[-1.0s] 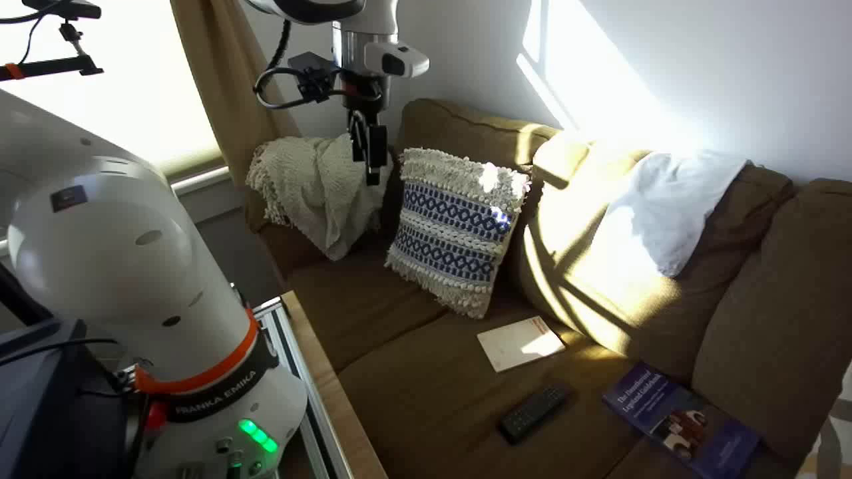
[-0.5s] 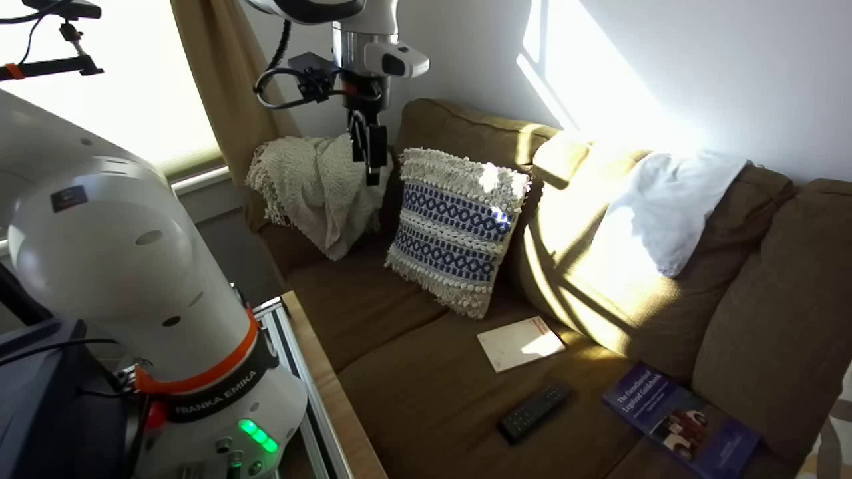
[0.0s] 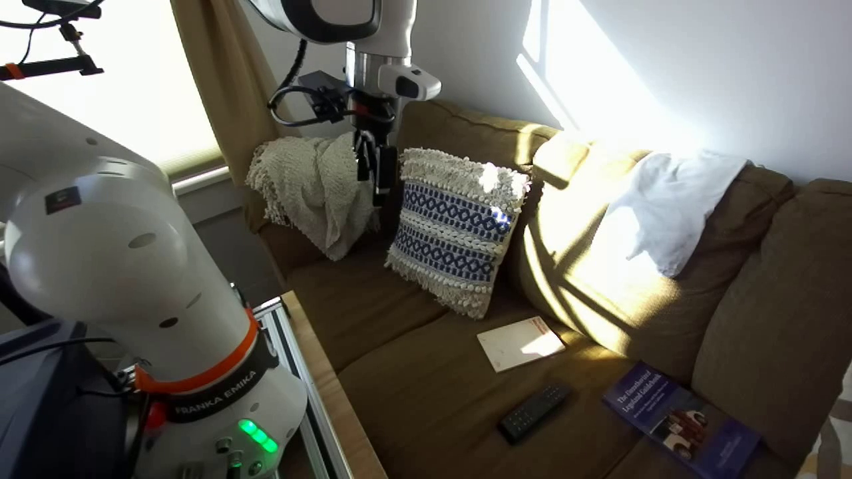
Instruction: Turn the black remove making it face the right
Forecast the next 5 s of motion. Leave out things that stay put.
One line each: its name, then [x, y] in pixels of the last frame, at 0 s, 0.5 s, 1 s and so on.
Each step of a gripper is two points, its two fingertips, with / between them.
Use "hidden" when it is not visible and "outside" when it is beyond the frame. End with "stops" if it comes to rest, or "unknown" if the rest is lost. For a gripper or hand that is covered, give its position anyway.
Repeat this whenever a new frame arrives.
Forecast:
gripper: [380, 207]/[365, 184] [453, 249]/[424, 229] [458, 264]/[429, 243] [469, 305]/[441, 279] [498, 340]/[470, 311] [502, 341]/[474, 312] [514, 396]/[485, 362] [522, 427]/[492, 392] [531, 429]/[501, 394] [545, 434]/[516, 400] [554, 430]/[525, 398]

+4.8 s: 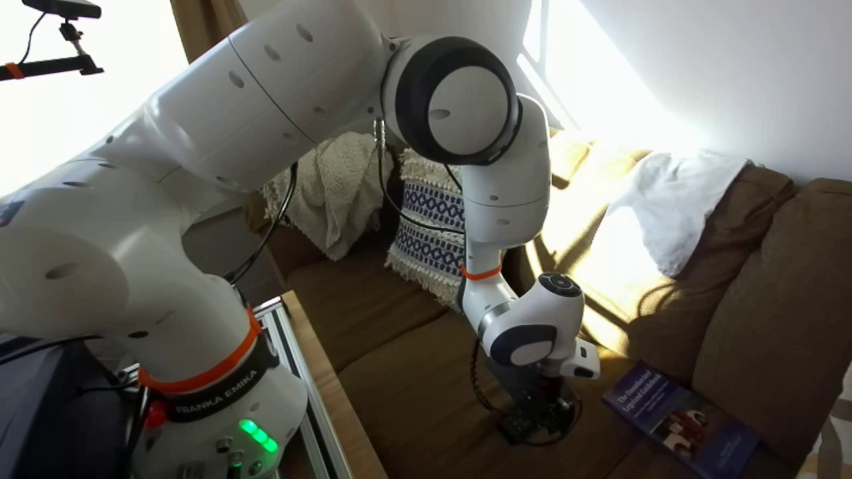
gripper: [552, 430]/[523, 398] [552, 426]/[527, 400] [557, 424]/[530, 395] [552, 417]/[536, 399] [554, 414]/[541, 394] [547, 417]/[543, 394] [543, 433]/[547, 412] [541, 446]/[552, 428] [539, 441]/[551, 425] [543, 435]/[561, 404] [551, 417]/[552, 378]

